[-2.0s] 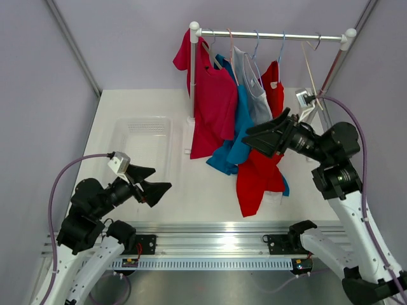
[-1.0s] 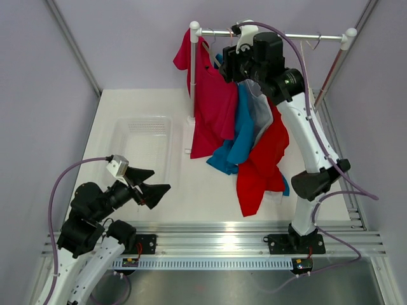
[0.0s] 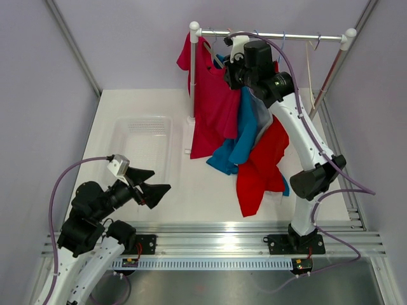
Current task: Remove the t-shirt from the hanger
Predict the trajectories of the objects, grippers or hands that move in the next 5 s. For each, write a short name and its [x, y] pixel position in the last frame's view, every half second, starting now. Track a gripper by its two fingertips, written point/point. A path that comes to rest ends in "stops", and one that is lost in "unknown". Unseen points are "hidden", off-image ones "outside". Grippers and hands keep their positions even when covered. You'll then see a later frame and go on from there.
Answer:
magenta t-shirt: [211, 98] [211, 104] [209, 116] [203, 130] [197, 142] [188, 135] [174, 135] [167, 134] [164, 132] [160, 125] [161, 130]
grey hanger: [213, 55] [218, 64] [214, 91] [205, 124] [198, 136] [191, 133] [175, 132] [172, 125] [173, 124] [163, 124] [177, 120]
teal t-shirt: [236, 126] [235, 125] [232, 122] [230, 116] [230, 116] [231, 118] [230, 121] [228, 123] stops
robot's left gripper: [155, 172]/[170, 185] [158, 170]/[174, 181] [167, 153]/[179, 161] [194, 145]/[200, 148] [208, 141]/[215, 143] [201, 141]/[202, 141] [189, 137]/[189, 137] [186, 127]/[186, 128] [190, 127]/[190, 127] [182, 133]/[181, 134] [194, 128]/[194, 128]
robot's right gripper: [225, 78]/[226, 77] [228, 82]/[229, 82] [225, 107]/[226, 107] [217, 151]/[218, 151] [212, 166]/[213, 165] [196, 179]/[215, 166] [197, 197]/[208, 187] [200, 198]/[200, 198] [198, 193]/[198, 193] [190, 180]/[202, 172] [218, 185]/[233, 168]

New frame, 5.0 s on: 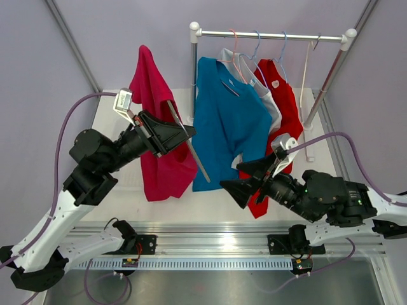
magenta t-shirt: [161, 130] [167, 133] [168, 135] [171, 125] [182, 114] [181, 110] [146, 88] [131, 114] [132, 135] [140, 148] [148, 156]
grey hanger: [178, 119] [179, 124] [181, 125] [190, 105] [202, 103] [210, 110] [207, 132] [212, 155] [215, 155] [219, 121] [216, 90]
robot's left gripper: [194, 128]/[194, 129] [196, 132]/[197, 132] [197, 132]/[198, 133] [189, 132]/[198, 142] [157, 127]/[177, 136] [180, 113]/[181, 113] [114, 39]/[114, 39] [110, 75]/[110, 74] [116, 105]/[116, 104] [113, 129]/[131, 116] [138, 138]/[155, 137]
robot's right gripper: [218, 182]/[234, 166] [191, 177]/[208, 161] [195, 161]/[200, 157] [210, 143]/[210, 143] [218, 141]/[219, 140] [231, 148]/[231, 148] [233, 184]/[233, 183] [240, 201]/[240, 200] [236, 186]/[236, 186] [225, 155]/[226, 155] [227, 123]/[227, 123]

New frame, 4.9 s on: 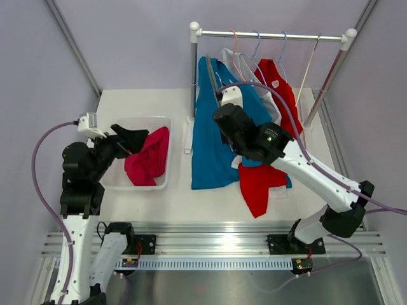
grey hanger: [216, 92] [213, 71] [218, 58] [213, 58] [218, 65] [217, 63] [219, 64] [217, 65] [218, 65] [215, 67] [212, 64]
teal t-shirt: [228, 123] [228, 123] [228, 123] [228, 123] [228, 123] [228, 123] [227, 125] [226, 122] [230, 138] [229, 162] [228, 165]
pink hanger: [233, 77] [233, 77] [233, 77] [233, 77] [233, 77] [233, 77] [238, 76] [237, 72] [246, 101] [241, 138] [241, 140]
white t-shirt: [254, 105] [254, 105] [254, 105] [254, 105] [254, 105] [254, 105] [254, 105] [254, 105] [252, 105] [247, 107] [246, 108]
robot's left gripper: [130, 134]/[147, 130] [161, 165]/[175, 174] [163, 173]/[177, 184] [163, 173]/[177, 183] [163, 173]/[176, 183] [164, 173]/[177, 183] [164, 173]/[178, 182] [166, 167]/[179, 175] [185, 147]/[196, 155] [231, 144]/[245, 152] [249, 144]/[260, 148]
robot's right gripper: [227, 127]/[228, 127] [219, 99]/[220, 99] [221, 81]/[221, 81] [212, 84]/[219, 83] [226, 93]/[238, 90] [248, 91]/[256, 90] [249, 98]/[249, 98] [249, 94]/[249, 94] [255, 122]/[255, 122] [250, 164]/[250, 164] [252, 173]/[252, 173]

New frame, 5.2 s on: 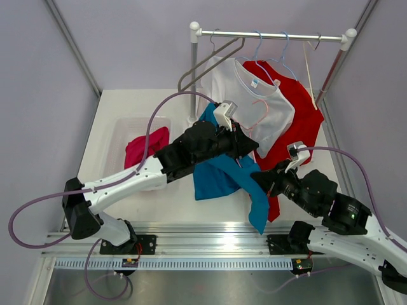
grey hanger: [211, 63] [212, 62] [214, 62] [216, 60] [215, 63] [214, 64] [216, 64] [217, 64] [217, 64] [220, 63] [221, 63]
teal t-shirt: [228, 165] [219, 150] [189, 143] [155, 137] [150, 141] [147, 136] [159, 133] [164, 135] [175, 126] [183, 117] [173, 114]
pink hanger: [242, 140] [224, 128] [185, 123] [152, 122] [141, 124] [149, 123] [169, 122] [176, 129] [198, 120] [209, 115] [211, 128]
white t-shirt: [245, 108] [245, 109] [241, 110] [234, 112] stops
robot's left gripper: [255, 143]/[258, 144] [241, 146]/[241, 146] [194, 128]/[195, 128] [166, 122]/[166, 122] [145, 118]/[145, 118] [160, 121]/[160, 121] [198, 130]/[199, 130] [198, 130]/[198, 130] [177, 129]/[191, 144] [171, 131]/[195, 143] [186, 121]/[187, 121]
robot's right gripper: [252, 173]/[252, 173] [241, 190]/[250, 176] [215, 204]/[225, 188] [206, 199]/[206, 199] [213, 202]/[213, 202] [215, 201]/[228, 188] [208, 162]/[223, 144] [199, 163]/[201, 161] [217, 159]/[217, 159] [223, 153]/[223, 153] [235, 159]/[235, 159]

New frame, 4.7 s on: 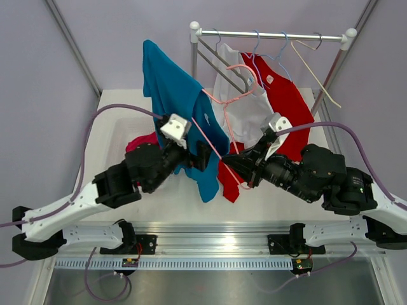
teal t-shirt: [183, 116] [168, 114] [151, 114] [132, 114] [141, 147] [143, 153] stops
pink hanger: [209, 116] [212, 135] [219, 146] [228, 154] [238, 129] [245, 103] [243, 85] [243, 76] [231, 73] stops
robot's left gripper: [187, 130]/[213, 144] [161, 110]/[162, 110] [118, 55]/[118, 55] [101, 71]/[102, 71] [120, 128]/[134, 123] [130, 131]/[151, 127] [152, 157]/[169, 164] [160, 166]/[175, 176] stops
robot's right gripper: [223, 156]/[223, 156] [238, 166]/[238, 166] [255, 204]/[255, 204] [249, 193]/[249, 193] [255, 162]/[255, 162] [265, 128]/[265, 128] [244, 128]/[244, 128] [244, 103]/[244, 103] [231, 97]/[231, 97] [228, 105]/[246, 103] [265, 102]/[279, 103]

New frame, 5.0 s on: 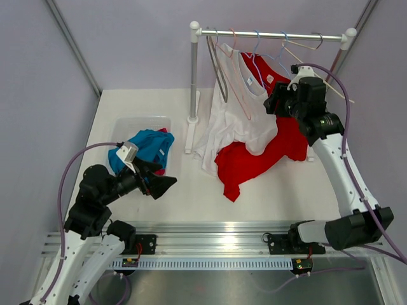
white t-shirt: [235, 113] [235, 113] [236, 113] [237, 126] [246, 140] [247, 150] [233, 134] [218, 123] [204, 128] [181, 134] [158, 139]
light blue hanger: [252, 71] [255, 71] [255, 68] [255, 85] [267, 110] [267, 120] [257, 114] [244, 108] [225, 107] [195, 111] [171, 117]
robot's left gripper: [162, 166]/[176, 178] [166, 168]/[178, 181] [170, 164]/[181, 175] [191, 153]/[200, 166] [242, 139]/[257, 154] [271, 123]/[292, 133] [290, 121]/[291, 121] [267, 106]/[268, 107] [249, 97]/[251, 98] [227, 102]/[228, 103] [188, 101]/[189, 102]
robot's right gripper: [265, 103]/[278, 104] [263, 107]/[263, 107] [265, 104]/[265, 104] [261, 123]/[261, 123] [275, 153]/[275, 153] [279, 164]/[279, 164] [277, 173]/[278, 173] [260, 185]/[273, 174] [245, 185]/[252, 174] [225, 187]/[225, 187] [218, 197]/[218, 197]

